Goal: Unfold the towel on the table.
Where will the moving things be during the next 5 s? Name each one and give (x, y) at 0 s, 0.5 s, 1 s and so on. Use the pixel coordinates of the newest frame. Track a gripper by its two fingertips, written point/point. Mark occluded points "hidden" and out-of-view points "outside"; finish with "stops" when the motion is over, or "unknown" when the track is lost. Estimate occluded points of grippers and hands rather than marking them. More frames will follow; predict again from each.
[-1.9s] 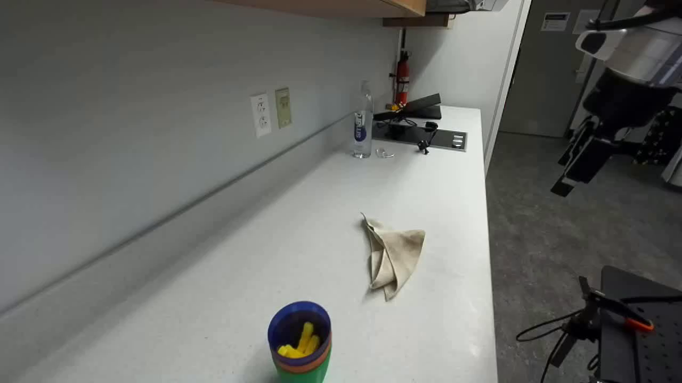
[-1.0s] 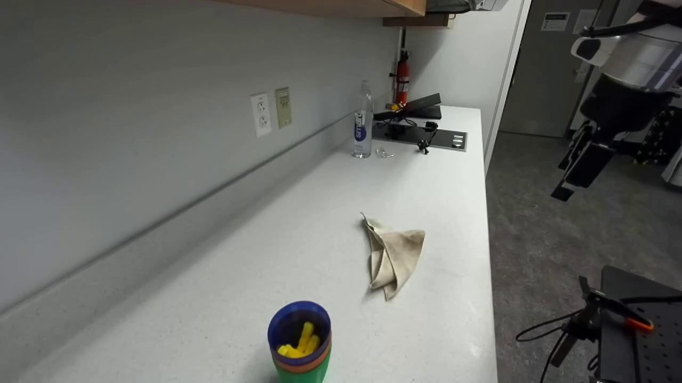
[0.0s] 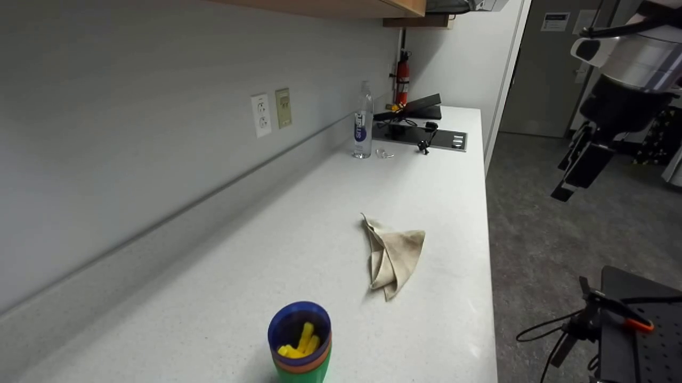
gripper: (564, 168)/(558, 195) (564, 168)/(558, 195) (564, 168)/(558, 195) (556, 161)/(550, 186) (506, 142)/(493, 157) (500, 143)/(488, 158) (500, 145)/(488, 160) (474, 151)/(462, 166) (424, 166)/(408, 181) (411, 183)/(395, 199) (411, 183)/(395, 198)

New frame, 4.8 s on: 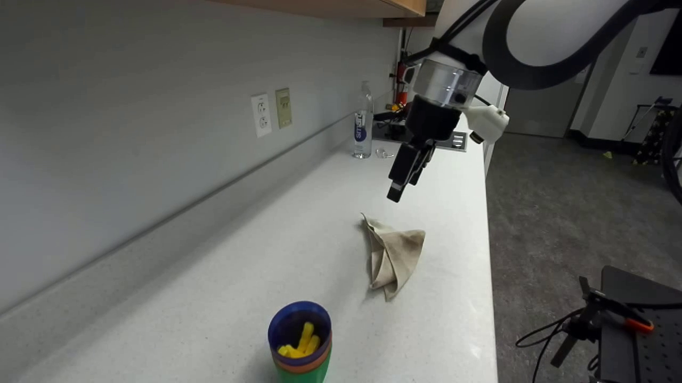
gripper: (410, 182)/(394, 198) (416, 182)/(399, 196) (409, 190)/(391, 204) (396, 198)/(375, 211) (394, 200)/(373, 212) (393, 201)/(372, 213) (382, 201)/(362, 214) (377, 207)/(357, 220) (373, 215)/(358, 223) (367, 217)/(366, 218) (366, 203)/(365, 203)

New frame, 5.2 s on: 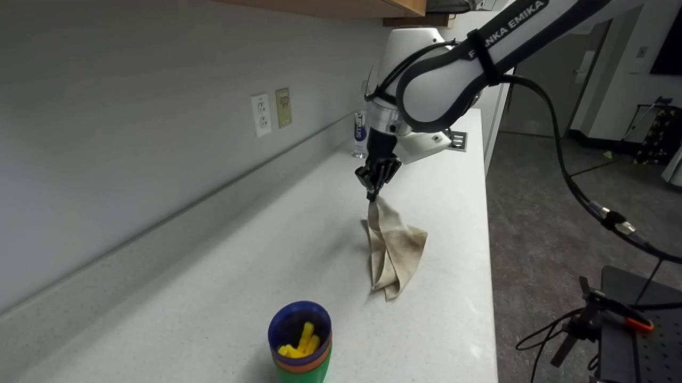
beige towel: (393, 250) (400, 254) (411, 259) (421, 264) (426, 267) stops
gripper: (373, 199)/(372, 199) (414, 213)/(414, 213) (459, 239)/(458, 240) (481, 253)/(481, 253) (501, 251)/(493, 264) (481, 225)/(467, 251) (430, 220)/(418, 248) (403, 238)/(392, 267) (391, 252)/(380, 282) (390, 259)/(379, 292) (395, 256)/(384, 283)

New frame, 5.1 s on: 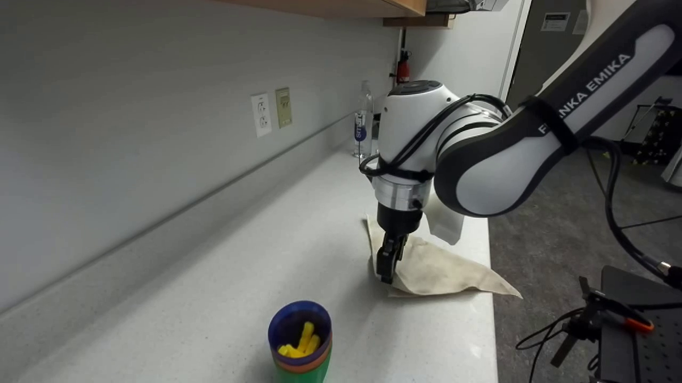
beige towel: (426, 267) (426, 267) (426, 267) (426, 267) (426, 267) (426, 267) (426, 267) (427, 265) (432, 258) (441, 252) (442, 251)
gripper: (396, 258)/(387, 280) (402, 267)/(400, 271) (403, 263)/(398, 274) (405, 252)/(392, 279) (408, 259)/(394, 290) (404, 269)/(396, 283) (393, 258)/(393, 258) (403, 235)/(403, 235) (435, 207)/(435, 207) (457, 189)/(456, 189) (468, 184)/(465, 187)

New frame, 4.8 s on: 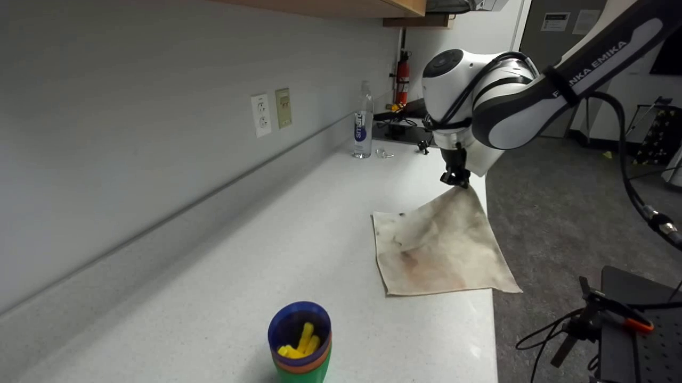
gripper: (465, 184)/(464, 185) (470, 178)/(459, 190) (455, 164)/(433, 187) (427, 189)/(409, 209) (419, 226)/(414, 235) (420, 246)/(420, 246) (413, 262)/(413, 262) (408, 274)/(408, 275) (402, 279)/(402, 279) (365, 263)/(365, 264) (384, 270)/(384, 270)

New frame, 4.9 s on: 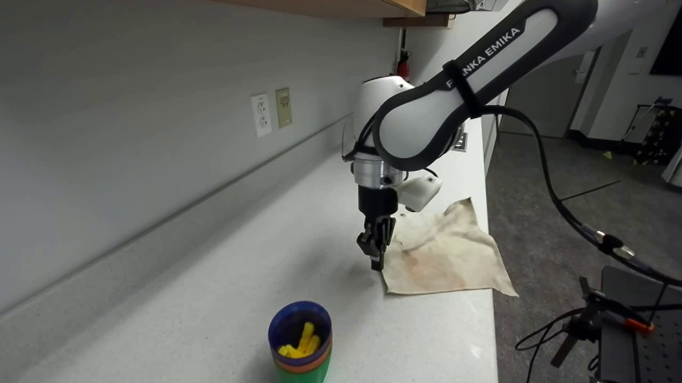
beige towel: (441, 253) (441, 253) (434, 256) (423, 259) (412, 263) (405, 263) stops
gripper: (378, 267)/(378, 268) (405, 278)/(405, 279) (416, 283)/(416, 283) (393, 282)/(393, 283) (352, 271)/(352, 272) (341, 270)/(341, 270) (365, 271)/(365, 271) (400, 235)/(400, 235) (412, 198)/(412, 199) (410, 163)/(401, 174) (415, 139)/(399, 151)

